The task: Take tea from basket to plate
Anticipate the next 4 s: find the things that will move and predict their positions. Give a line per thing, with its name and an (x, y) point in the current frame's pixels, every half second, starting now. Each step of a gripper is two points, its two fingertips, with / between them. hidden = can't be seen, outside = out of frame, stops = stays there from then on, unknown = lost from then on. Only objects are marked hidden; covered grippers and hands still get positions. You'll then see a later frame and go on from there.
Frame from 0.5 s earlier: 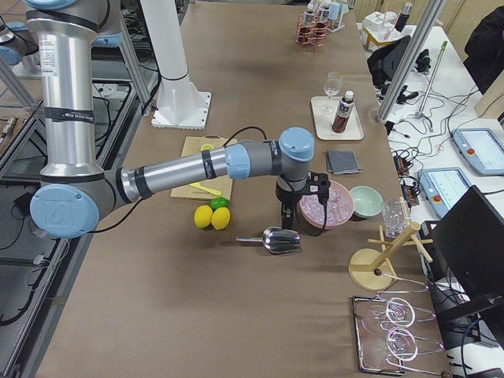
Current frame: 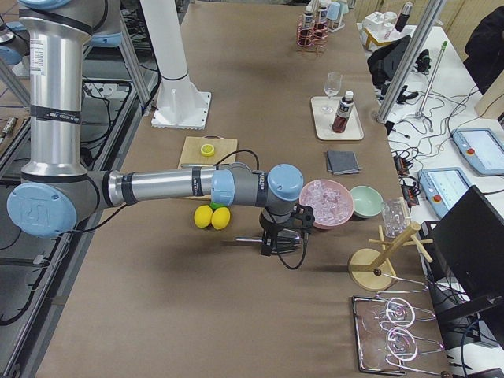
robot gripper: (266, 254)/(269, 238) (268, 260)/(270, 243) (269, 265)/(272, 248) (269, 267)/(271, 250) (263, 263)/(267, 246) (258, 258)/(262, 241) (252, 259)/(256, 242) stops

